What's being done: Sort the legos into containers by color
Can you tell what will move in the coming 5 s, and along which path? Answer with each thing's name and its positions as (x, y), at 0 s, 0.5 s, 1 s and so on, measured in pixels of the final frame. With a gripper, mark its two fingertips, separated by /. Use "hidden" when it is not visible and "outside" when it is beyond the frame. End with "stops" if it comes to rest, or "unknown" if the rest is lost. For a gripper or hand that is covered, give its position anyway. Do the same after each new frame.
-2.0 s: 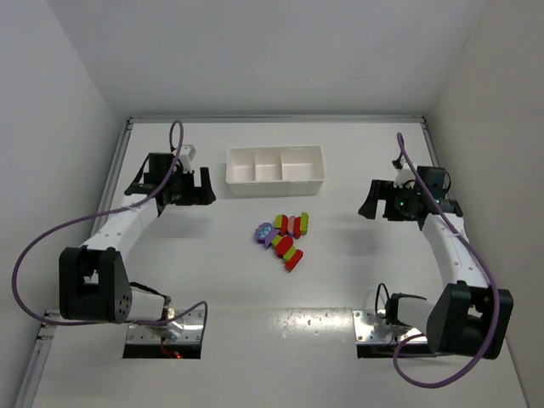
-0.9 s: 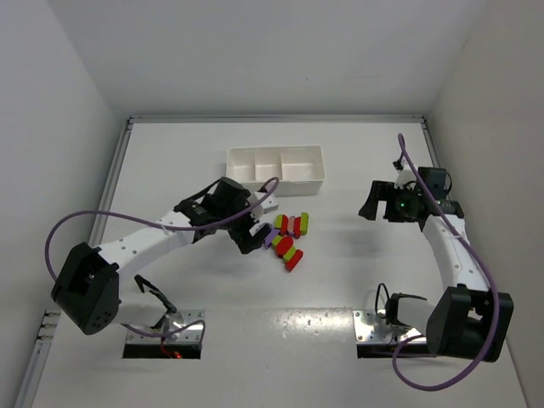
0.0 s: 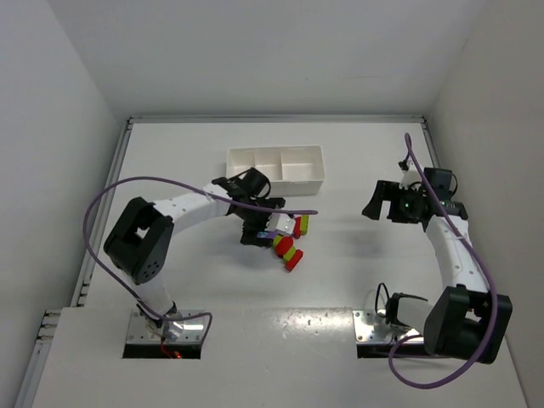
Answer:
purple oval lego with blue print: (264, 232) (264, 232) (264, 232) (264, 232) (260, 234) (254, 238) hidden hidden hidden hidden hidden
purple rectangular lego: (271, 238) (271, 238) (271, 238) (271, 238) (267, 239) (267, 242) (284, 246) (294, 239) (297, 235) hidden hidden
small green lego: (277, 241) (277, 241) (277, 241) (277, 241) (273, 241) (273, 244) (291, 247) (302, 239) (303, 235) (303, 233) (304, 243)
red oval lego: (284, 247) (284, 247) (284, 247) (284, 246) (281, 246) (282, 247) (300, 250) (311, 243) (313, 239) (312, 238) (309, 249)
green rectangular lego: (289, 253) (289, 253) (289, 253) (289, 253) (288, 252) (291, 252) (308, 255) (320, 249) (321, 245) (320, 245) (314, 257)
red rectangular lego: (294, 260) (294, 260) (294, 260) (294, 260) (293, 258) (297, 257) (315, 261) (326, 255) (328, 251) (326, 251) (316, 264)
robot's left gripper: (271, 220)/(262, 246) (272, 220)/(260, 244) (269, 225)/(256, 247) (269, 225)/(258, 243) (267, 228)/(259, 244) (257, 228)/(255, 247) (278, 232)/(274, 253) (289, 223)/(285, 244) (290, 218)/(287, 240) stops
robot's right gripper: (364, 211)/(390, 214) (368, 212)/(393, 216) (370, 212)/(395, 217) (370, 212)/(395, 217) (370, 210)/(394, 216) (350, 204)/(366, 213) (325, 205)/(333, 207) (309, 220)/(314, 221) (299, 224)/(304, 225) (298, 225)/(301, 226) (294, 226)/(301, 227)

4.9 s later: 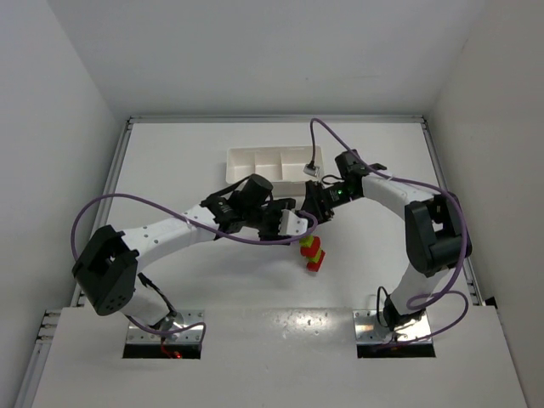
purple oval lego with blue print: hidden hidden (288, 228) hidden (286, 132) (292, 147) (296, 163) (298, 168) stops
purple rectangular lego: hidden hidden (297, 229) (303, 195) (309, 158) (310, 167) stops
small green lego: (306, 241) (297, 253) (297, 253) (297, 253) (297, 253) (297, 253) (297, 253) (297, 253) (297, 253) hidden hidden
red oval lego: (310, 247) (306, 257) stops
robot's left gripper: (291, 217)/(288, 239) (294, 215)/(291, 237) (291, 211)/(289, 233) (260, 183)/(266, 202) (288, 132)/(299, 146) (294, 150)/(304, 161) (289, 143)/(301, 159) (276, 219)/(275, 242) (296, 245)/(289, 262) (306, 244)/(299, 260) (302, 250)/(298, 260)
robot's right gripper: (294, 226)/(301, 228) (296, 226)/(300, 227) (297, 224)/(298, 225) (306, 214)/(308, 214) (309, 151)/(315, 150) (307, 158)/(318, 156) (312, 167)/(326, 162) (334, 244)/(343, 231) (359, 231)/(376, 224) (369, 220)/(387, 217) (369, 218)/(385, 215)

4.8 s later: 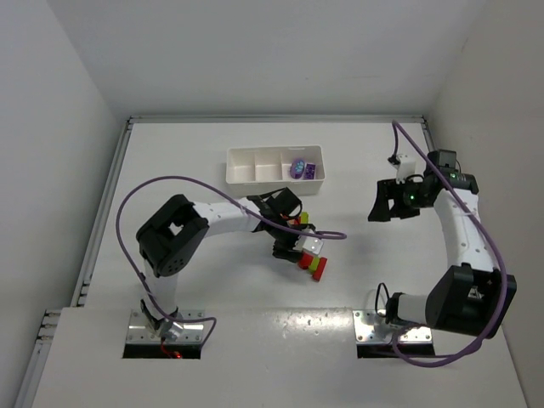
red oval lego: (306, 258) (308, 256) (314, 246) (319, 238) (322, 234) (325, 233) (328, 226) (331, 197) (326, 171) (323, 163) (316, 160)
green rectangular lego: (314, 263) (315, 261) (322, 250) (328, 241) (330, 238) (334, 238) (338, 233) (340, 205) (333, 179) (328, 171) (320, 168)
red rectangular lego: (320, 269) (321, 267) (329, 255) (336, 245) (339, 242) (342, 242) (345, 238) (346, 211) (339, 187) (334, 178) (325, 176)
robot's left gripper: (303, 247)/(296, 263) (302, 248)/(299, 257) (305, 224)/(303, 235) (312, 230)/(309, 241) (316, 226)/(313, 237) (317, 223)/(314, 235) (282, 212)/(281, 222) (254, 134)/(261, 140) (245, 150)/(253, 154) (231, 158)/(251, 167) (277, 154)/(282, 157)
robot's right gripper: (370, 218)/(387, 215) (361, 221)/(376, 219) (346, 204)/(350, 208) (332, 206)/(334, 212) (325, 217)/(328, 222) (323, 231)/(325, 232) (330, 231)/(331, 231) (332, 192)/(335, 192) (328, 168)/(331, 170) (324, 161)/(327, 163) (316, 154)/(318, 157)

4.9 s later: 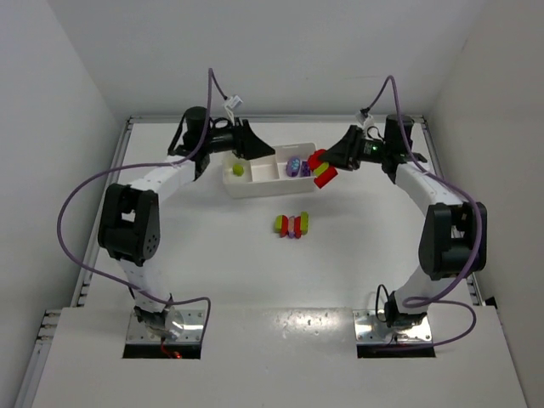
red oval lego: (317, 161) (309, 154) (302, 149) (302, 146) (307, 141) (319, 151) (329, 160) (326, 166) (317, 170) (314, 170) (312, 169)
green rectangular lego: (321, 169) (313, 163) (306, 158) (306, 156) (312, 152) (324, 162) (334, 172) (330, 177) (322, 181) (318, 181) (317, 180)
red rectangular lego: (326, 177) (317, 171) (311, 167) (312, 172) (313, 184) (288, 173) (266, 165) (264, 173) stops
robot's left gripper: (268, 147)/(275, 151) (296, 169)/(297, 170) (301, 170)/(302, 171) (304, 174)/(304, 174) (305, 193)/(306, 194) (269, 158)/(276, 160) (258, 168)/(268, 170) (279, 161)/(290, 162) (300, 159)/(304, 159) (306, 166)/(307, 167) (307, 170)/(308, 170)
robot's right gripper: (318, 158)/(321, 161) (307, 146)/(309, 149) (302, 146)/(304, 149) (301, 146)/(303, 149) (313, 134)/(314, 137) (333, 151)/(335, 155) (331, 158)/(334, 161) (327, 163)/(329, 166) (317, 168)/(318, 171) (316, 168)/(317, 170) (313, 167)/(314, 169)

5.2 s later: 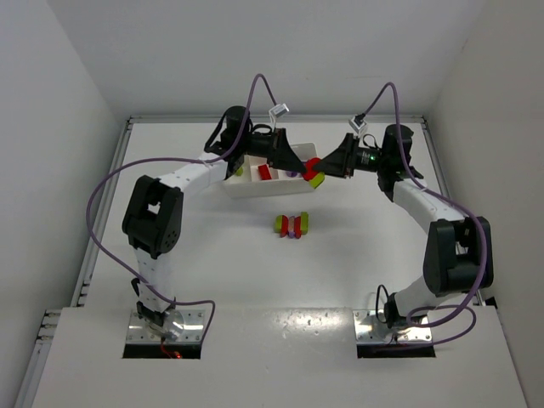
red oval lego: (312, 168) (311, 175) (306, 164) (307, 161) (306, 162) (296, 158) (277, 152) (262, 155) (260, 173) stops
green rectangular lego: (316, 180) (315, 185) (310, 175) (311, 171) (310, 173) (311, 175) (312, 183) (308, 176) (285, 156) (241, 160) (239, 177)
robot's left gripper: (307, 170)/(308, 171) (306, 174)/(307, 175) (299, 163)/(300, 164) (300, 160)/(300, 160) (299, 161)/(300, 162) (298, 160)/(298, 160) (264, 141)/(269, 141) (253, 155)/(263, 155) (235, 142)/(254, 135) (169, 129)/(192, 122) (177, 144)/(201, 144)
robot's right gripper: (312, 167)/(313, 169) (311, 165)/(314, 170) (313, 171)/(315, 175) (312, 174)/(314, 179) (308, 174)/(309, 176) (308, 175)/(309, 176) (312, 194)/(313, 194) (309, 179)/(310, 180) (288, 157)/(291, 158) (241, 163)/(245, 162) (237, 168)/(251, 165)

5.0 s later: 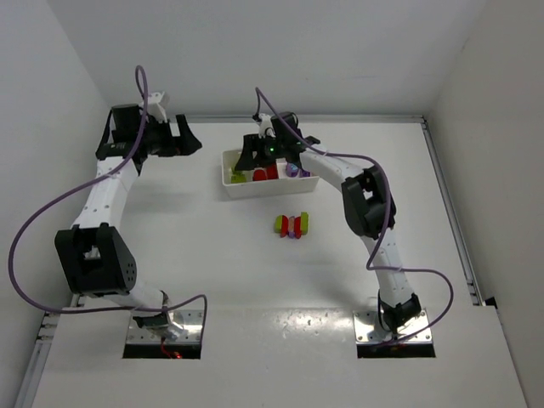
green, red and purple symmetric lego stack: (292, 225) (292, 225) (292, 225) (292, 225) (292, 225) (292, 223) (294, 222) (301, 213) (308, 207) (311, 207) (314, 206)
robot's left gripper: (177, 144)/(201, 144) (260, 196)/(269, 218) (279, 208)/(278, 232) (285, 210)/(283, 235) (284, 212)/(282, 233) (280, 216)/(279, 233) (282, 218)/(281, 234) (291, 198)/(293, 217) (297, 201)/(298, 220) (302, 202)/(302, 221) (298, 196)/(302, 222)
robot's right gripper: (237, 168)/(251, 165) (308, 157)/(326, 150) (351, 199)/(373, 194) (360, 198)/(382, 196) (359, 199)/(381, 197) (359, 199)/(380, 197) (350, 200)/(368, 199) (330, 202)/(337, 212) (326, 196)/(330, 207) (324, 199)/(325, 202) (325, 199)/(325, 202)

